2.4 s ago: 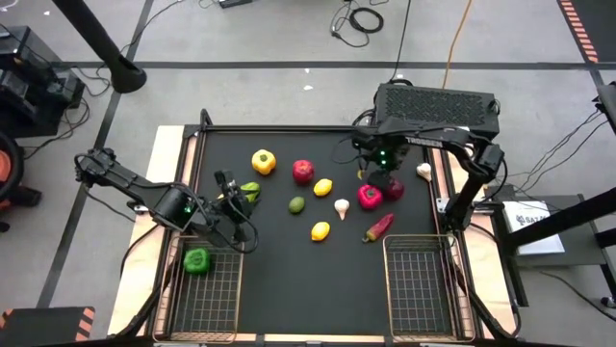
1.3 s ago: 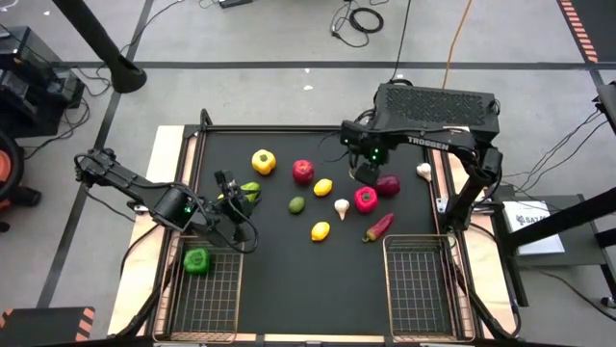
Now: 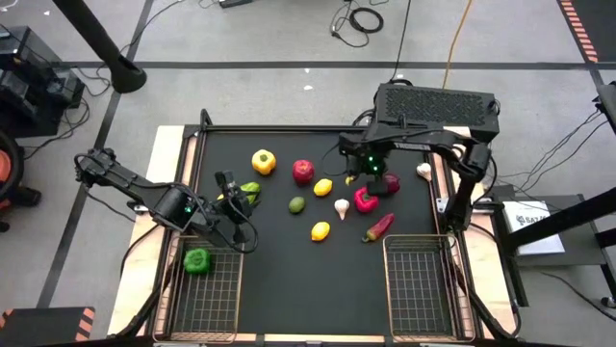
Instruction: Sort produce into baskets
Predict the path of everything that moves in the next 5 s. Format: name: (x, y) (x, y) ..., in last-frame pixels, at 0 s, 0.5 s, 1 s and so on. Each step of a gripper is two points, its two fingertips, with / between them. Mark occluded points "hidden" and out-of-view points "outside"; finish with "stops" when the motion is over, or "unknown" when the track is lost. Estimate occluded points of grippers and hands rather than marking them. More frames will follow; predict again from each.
red onion: (388, 184) (387, 184) (388, 185) (391, 187) (394, 189) (393, 188) (394, 188) (394, 188) (395, 189) (396, 190) (400, 186)
right gripper: (347, 183)/(374, 195) (345, 185)/(372, 197) (343, 188)/(371, 199) (343, 190)/(372, 200) (344, 190)/(372, 200) (344, 189)/(372, 199) (344, 188)/(374, 198) (347, 190)/(382, 198) (349, 193)/(385, 199) (351, 195)/(387, 200) (352, 191)/(390, 197)

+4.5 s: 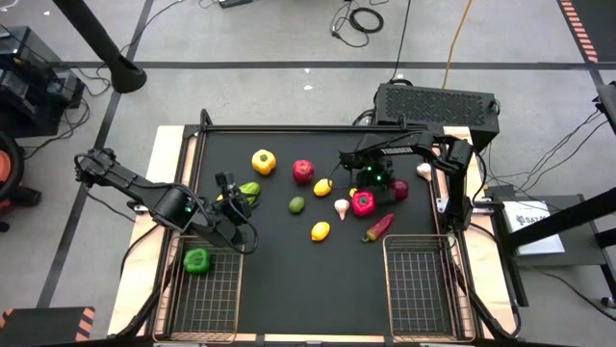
red onion: (396, 190) (400, 186) (397, 194) (411, 219) (401, 242) hidden hidden hidden (417, 274) stops
left gripper: (258, 202)/(256, 194) (258, 202)/(256, 194) (258, 202)/(256, 194) (258, 202)/(256, 194) (259, 203)/(256, 195) (263, 205)/(259, 196) (267, 207)/(263, 197) (273, 208)/(269, 199) (285, 212)/(281, 202) (310, 229)/(308, 219) (321, 235)/(317, 223)
right gripper: (351, 195)/(387, 200) (352, 191)/(390, 197) (366, 183)/(387, 202) (392, 221)/(411, 230) (389, 238)/(411, 237) (384, 238)/(404, 229) (380, 234)/(395, 217) (372, 227)/(385, 203) (363, 200)/(379, 176) stops

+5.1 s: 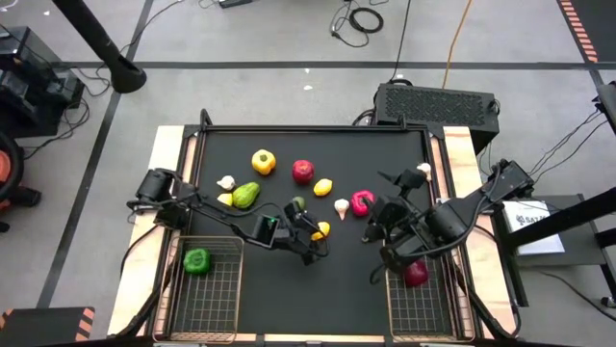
red bell pepper: (363, 202) (363, 202) (363, 202) (363, 203) (363, 204) (363, 204) (363, 204) (363, 204) (362, 204) (356, 202) (350, 200)
left gripper: (323, 236)/(319, 224) (312, 230)/(309, 218) (301, 224)/(299, 212) (294, 221)/(294, 209) (291, 220)/(290, 208) (288, 219)/(288, 207) (288, 219)/(288, 207) (288, 219)/(288, 207) (288, 219)/(288, 207) (285, 218)/(285, 206) (282, 217)/(282, 205)
right gripper: (364, 199)/(378, 173) (359, 203)/(371, 177) (354, 207)/(365, 181) (355, 213)/(363, 186) (361, 220)/(364, 191) (365, 226)/(365, 196) (364, 226)/(364, 196) (363, 226)/(363, 196) (361, 228)/(362, 196) (355, 224)/(356, 193) (349, 219)/(350, 189)

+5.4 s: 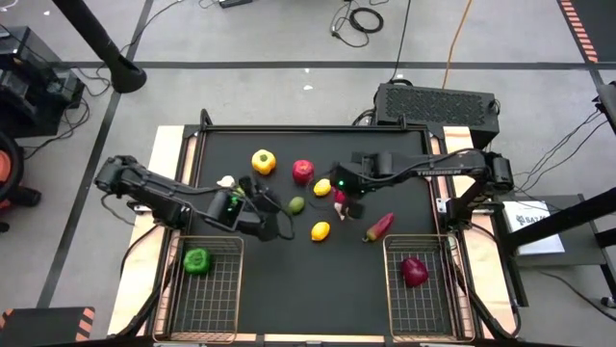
red bell pepper: (346, 198) (306, 211) (282, 220) (277, 223) (283, 223) (297, 225) (292, 225) stops
left gripper: (280, 216)/(279, 204) (269, 210)/(265, 200) (262, 208)/(258, 199) (257, 206)/(251, 194) (255, 204)/(248, 191) (255, 204)/(248, 191) (265, 210)/(259, 196) (285, 221)/(282, 204) (303, 250)/(290, 243) (299, 252)/(298, 222) (299, 247)/(298, 215)
right gripper: (345, 216)/(346, 187) (314, 228)/(307, 199) (296, 236)/(284, 208) (292, 239)/(279, 211) (291, 239)/(280, 213) (290, 240)/(282, 216) (319, 242)/(305, 215) (361, 253)/(345, 227) (383, 249)/(368, 223) stops

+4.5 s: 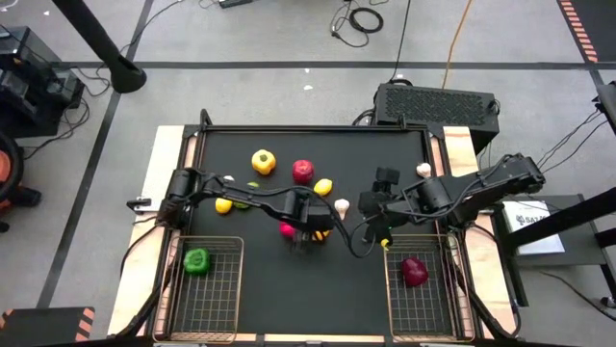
red bell pepper: (292, 226) (292, 226) (291, 225) (291, 225) (288, 224) (283, 223) (272, 221) (246, 235) (230, 249) (224, 259) (221, 266)
left gripper: (299, 252)/(298, 222) (299, 247)/(298, 215) (297, 244)/(297, 214) (296, 243)/(296, 214) (293, 242)/(293, 213) (288, 241)/(289, 212) (277, 239)/(278, 211) (243, 251)/(251, 224) (223, 263)/(234, 239) (216, 269)/(229, 244) (213, 272)/(229, 242)
right gripper: (387, 250)/(372, 224) (387, 250)/(372, 224) (387, 250)/(372, 224) (387, 250)/(372, 224) (387, 250)/(372, 224) (387, 250)/(372, 224) (387, 250)/(371, 224) (386, 252)/(370, 224) (385, 254)/(366, 223) (385, 255)/(361, 219) (385, 255)/(355, 215)

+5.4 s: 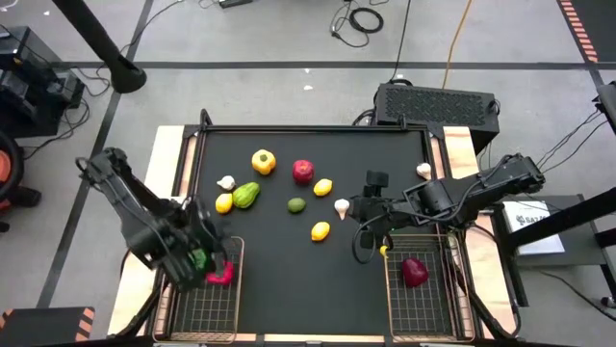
light green chayote: (245, 195) (245, 195) (245, 195) (245, 195) (245, 195) (245, 195) (245, 195) (245, 195) (244, 193) (241, 196) (238, 224)
left gripper: (211, 274)/(229, 241) (220, 191)/(229, 164) (247, 180)/(253, 153) (256, 182)/(263, 157) (260, 196)/(259, 170) (263, 202)/(254, 176) (263, 203)/(248, 181) (263, 203)/(245, 183) (263, 202)/(242, 182) (256, 207)/(240, 185) (244, 237)/(237, 212)
right gripper: (385, 255)/(351, 211) (387, 256)/(351, 211) (387, 256)/(352, 211) (386, 258)/(354, 214) (385, 260)/(353, 216) (386, 261)/(350, 216) (385, 262)/(343, 213) (384, 260)/(341, 207) stops

